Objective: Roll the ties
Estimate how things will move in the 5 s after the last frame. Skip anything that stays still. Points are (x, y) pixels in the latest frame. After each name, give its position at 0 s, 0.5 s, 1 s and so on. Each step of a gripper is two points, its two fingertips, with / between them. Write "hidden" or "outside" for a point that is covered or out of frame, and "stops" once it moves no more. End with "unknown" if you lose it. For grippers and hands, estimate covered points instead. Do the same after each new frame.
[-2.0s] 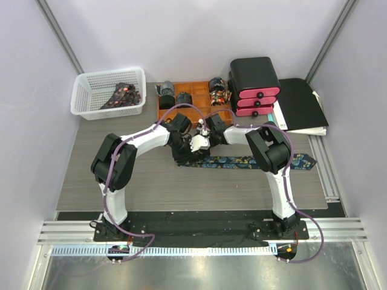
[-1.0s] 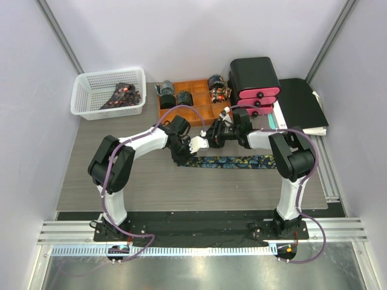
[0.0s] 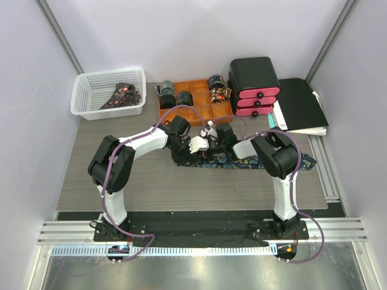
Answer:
blue floral tie: (250, 162) (252, 161) (254, 161) (254, 161) (257, 161) (260, 162) (261, 162) (262, 162) stops
robot's left gripper: (185, 161)/(185, 164) (185, 160)/(186, 167) (176, 162)/(178, 173) (179, 157)/(181, 169) (185, 161)/(190, 172) (195, 161)/(199, 175) (197, 161)/(202, 175) (200, 165)/(202, 171) (201, 166)/(202, 171) (204, 164)/(205, 169) (205, 163)/(206, 168)
robot's right gripper: (187, 159)/(188, 160) (191, 160)/(191, 160) (196, 161)/(196, 161) (196, 162)/(196, 162) (201, 163)/(201, 163) (204, 167)/(204, 167) (205, 168)/(205, 168) (206, 169)/(206, 169) (208, 165)/(211, 167) (213, 160)/(216, 163) (208, 161)/(210, 163)

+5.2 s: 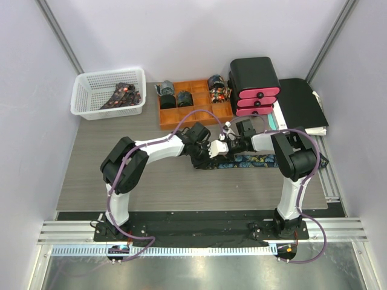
robot's left gripper: (204, 163)/(205, 168) (196, 159)/(201, 174) (209, 157)/(212, 167) (209, 162)/(210, 167) (207, 162)/(208, 168) (206, 160)/(208, 169) (201, 159)/(205, 172) (209, 161)/(211, 167) stops
robot's right gripper: (210, 162)/(210, 162) (213, 163)/(213, 163) (213, 163)/(213, 163) (214, 161)/(215, 163) (211, 159)/(215, 163) (211, 162)/(211, 162) (213, 163)/(214, 163) (213, 162)/(213, 162) (213, 162)/(214, 163) (218, 154)/(222, 158) (215, 161)/(215, 162)

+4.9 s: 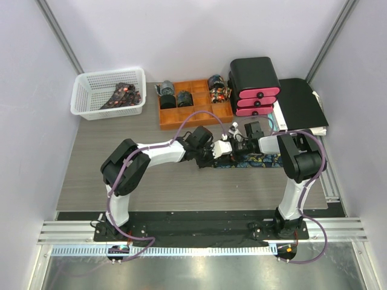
robot's left gripper: (209, 161)/(210, 165) (203, 156)/(207, 169) (208, 158)/(211, 172) (216, 159)/(219, 170) (216, 164)/(217, 170) (209, 170)/(210, 175) (208, 169)/(209, 175) (197, 163)/(203, 176) (213, 165)/(216, 175) (215, 165)/(216, 170) (213, 164)/(214, 170)
robot's right gripper: (214, 161)/(217, 163) (219, 162)/(219, 163) (221, 162)/(222, 162) (222, 163)/(222, 163) (220, 166)/(221, 167) (222, 162)/(225, 164) (215, 168)/(216, 168) (217, 169)/(217, 169) (217, 169)/(217, 169) (218, 162)/(220, 164) (213, 162)/(217, 166)

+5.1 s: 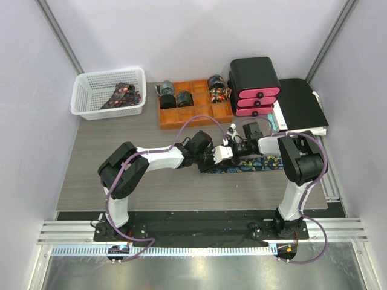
robot's left gripper: (213, 164)/(214, 170) (209, 160)/(212, 172) (194, 141)/(201, 163) (204, 164)/(209, 183) (214, 163)/(219, 178) (216, 157)/(223, 175) (217, 164)/(220, 171) (220, 162)/(222, 169) (219, 162)/(220, 169) stops
robot's right gripper: (212, 163)/(216, 167) (215, 165)/(215, 165) (219, 167)/(219, 167) (219, 167)/(219, 167) (218, 168)/(219, 168) (218, 168)/(218, 168) (218, 167)/(218, 168) (225, 165)/(227, 168) (223, 161)/(226, 164) (220, 158)/(222, 161) (217, 157)/(219, 160)

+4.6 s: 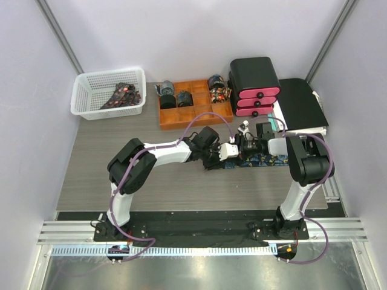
robot's left gripper: (217, 163)/(218, 169) (217, 163)/(218, 169) (217, 163)/(217, 169) (216, 162)/(217, 169) (216, 163)/(217, 169) (214, 161)/(216, 171) (208, 162)/(212, 179) (217, 161)/(220, 170) (217, 165)/(218, 170) (212, 167)/(213, 172) (210, 169)/(211, 173)
robot's right gripper: (220, 157)/(222, 160) (217, 159)/(219, 161) (218, 162)/(218, 162) (220, 162)/(223, 165) (217, 160)/(220, 163) (220, 163)/(220, 163) (221, 165)/(222, 165) (221, 165)/(222, 165) (225, 157)/(227, 159) (226, 164)/(228, 166) (224, 161)/(227, 165)

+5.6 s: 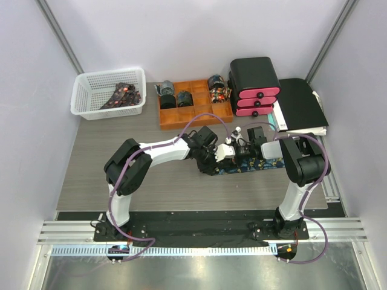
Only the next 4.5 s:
robot's left gripper: (210, 169)/(211, 173) (200, 162)/(205, 177) (209, 159)/(214, 176) (215, 166)/(216, 171) (212, 164)/(213, 168) (212, 164)/(213, 167) (211, 161)/(214, 171) (206, 161)/(211, 175) (217, 162)/(219, 169) (214, 163)/(215, 167)
robot's right gripper: (215, 165)/(216, 166) (219, 167)/(219, 167) (220, 167)/(220, 168) (220, 166)/(220, 166) (225, 158)/(228, 160) (219, 159)/(222, 163) (221, 161)/(221, 161) (223, 164)/(224, 164) (223, 164)/(223, 164) (227, 158)/(230, 161)

